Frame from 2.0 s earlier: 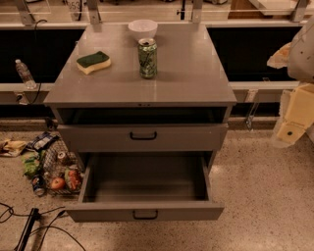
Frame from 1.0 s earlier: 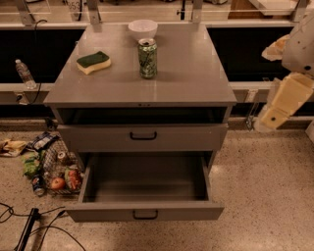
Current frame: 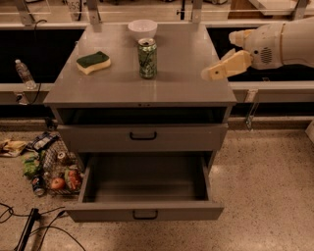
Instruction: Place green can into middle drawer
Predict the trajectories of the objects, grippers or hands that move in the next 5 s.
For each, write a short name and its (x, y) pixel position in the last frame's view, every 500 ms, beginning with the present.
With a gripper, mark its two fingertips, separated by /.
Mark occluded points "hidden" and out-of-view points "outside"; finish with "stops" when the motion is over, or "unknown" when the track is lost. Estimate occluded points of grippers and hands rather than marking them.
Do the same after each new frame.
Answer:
green soda can: (148, 58) (148, 58) (148, 58) (148, 58) (148, 58) (148, 58) (148, 58) (149, 58) (151, 59) (153, 59) (155, 74)
robot gripper with yellow fingers: (203, 75)/(230, 37) (186, 72)/(218, 39) (169, 68)/(206, 40) (157, 60)/(188, 38) (146, 54)/(174, 37) (138, 55)/(163, 39) (132, 66)/(156, 43) (132, 64)/(151, 45) (135, 62)/(152, 44) (139, 60)/(153, 43) (141, 75)/(154, 57)

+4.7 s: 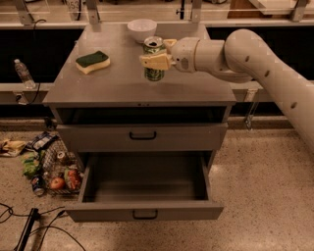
green soda can: (154, 59) (155, 81) (157, 103) (154, 126) (145, 152) (144, 166) (140, 173) (133, 176) (125, 176) (124, 179) (123, 180)
robot gripper with yellow fingers: (140, 60)/(153, 43) (141, 83)/(154, 65) (142, 106)/(155, 86) (140, 129)/(154, 109) (132, 155)/(145, 135) (131, 172)/(142, 150) (127, 180)/(136, 158) (121, 183)/(129, 162) (113, 184)/(120, 165) (113, 186)/(120, 167) (113, 189)/(118, 168)

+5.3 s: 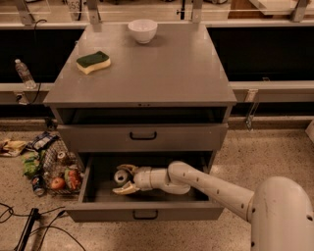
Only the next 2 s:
robot gripper with yellow fingers: (113, 191)/(117, 167) (118, 200)/(127, 160) (123, 199)/(134, 165) (138, 195)/(152, 167) (153, 191)/(169, 170)

